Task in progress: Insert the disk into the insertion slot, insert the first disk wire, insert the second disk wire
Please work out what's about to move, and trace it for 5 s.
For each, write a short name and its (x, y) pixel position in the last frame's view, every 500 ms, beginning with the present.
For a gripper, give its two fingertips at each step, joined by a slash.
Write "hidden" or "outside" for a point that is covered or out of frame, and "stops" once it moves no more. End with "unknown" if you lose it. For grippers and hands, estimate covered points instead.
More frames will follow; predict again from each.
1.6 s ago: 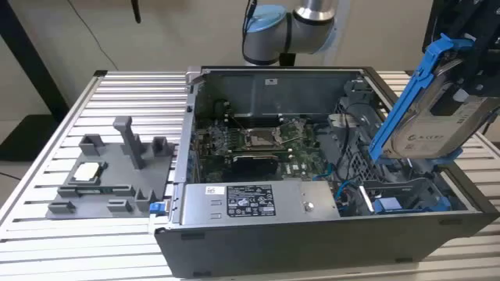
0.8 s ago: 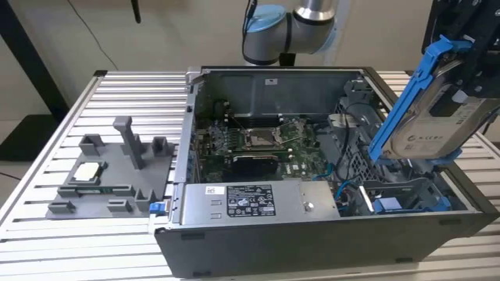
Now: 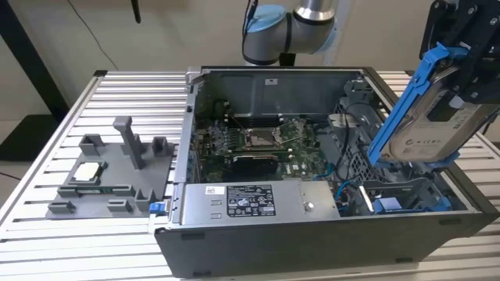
hard disk in blue caddy: (442, 112) (441, 114) (439, 117) (438, 120) (437, 120) (437, 121) (436, 123) (435, 124) (434, 127) stops
gripper: (423, 106)/(435, 119) (423, 109)/(435, 121) (423, 111)/(434, 124) (422, 114)/(434, 126) (421, 115)/(433, 128) (421, 115)/(433, 128) (420, 117)/(432, 129) (419, 118)/(431, 131) (418, 120)/(429, 133) stops

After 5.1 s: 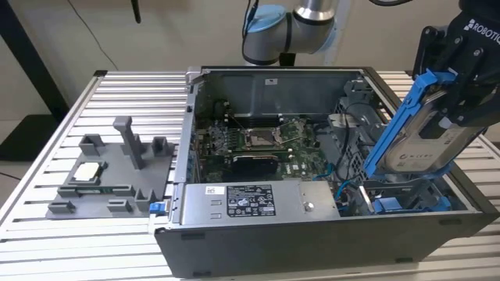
hard disk in blue caddy: (431, 130) (430, 131) (430, 133) (429, 134) (427, 136) (427, 138) (425, 140) (424, 142) (423, 144) (422, 147) (422, 150)
gripper: (416, 123)/(427, 136) (416, 124)/(427, 136) (415, 125)/(426, 138) (414, 127)/(424, 140) (413, 129)/(423, 142) (412, 130)/(422, 143) (410, 132)/(421, 145) (409, 134)/(419, 147) (408, 136)/(418, 149) stops

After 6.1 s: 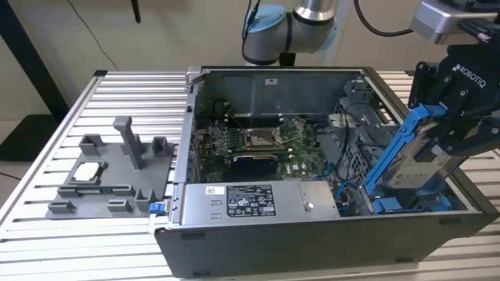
hard disk in blue caddy: (422, 156) (420, 161) (418, 165) (416, 169) (414, 173) (399, 193) (380, 216) stops
gripper: (412, 146)/(422, 159) (411, 150)/(421, 163) (408, 155)/(418, 168) (406, 159)/(415, 172) (403, 164)/(412, 176) (403, 164)/(412, 177) (402, 162)/(414, 180) (403, 157)/(417, 178) (405, 153)/(420, 173) (403, 151)/(418, 172) (399, 149)/(413, 169)

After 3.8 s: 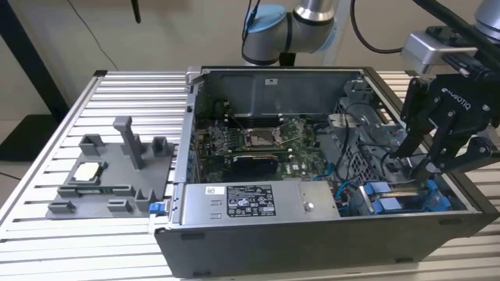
gripper: (404, 155)/(419, 175) (404, 152)/(419, 172) (401, 150)/(415, 170) (399, 149)/(413, 169) stops

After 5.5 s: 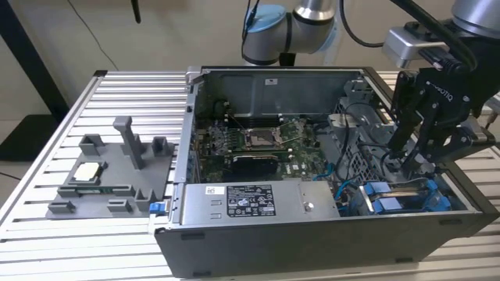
gripper: (395, 147)/(409, 167) (394, 145)/(407, 164) (393, 145)/(407, 164) (390, 143)/(403, 163) (392, 144)/(401, 158) (393, 146)/(400, 156) (395, 149)/(398, 154) (395, 149)/(398, 154) (395, 149)/(398, 154) (396, 151)/(400, 156) (398, 153)/(401, 158)

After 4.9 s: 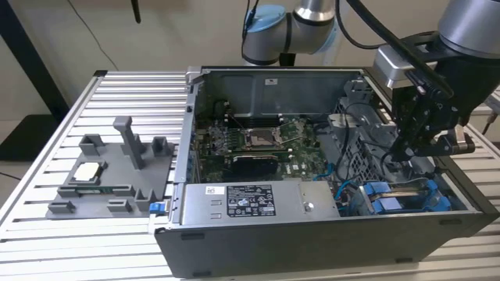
gripper: (398, 153)/(401, 158) (400, 155)/(403, 160) (401, 157)/(404, 162) (401, 157)/(404, 162) (401, 158)/(404, 163) (401, 160)/(405, 165) (402, 162)/(405, 167) (403, 164)/(406, 169) (406, 168)/(409, 173) (407, 170)/(410, 175) (407, 171)/(410, 176)

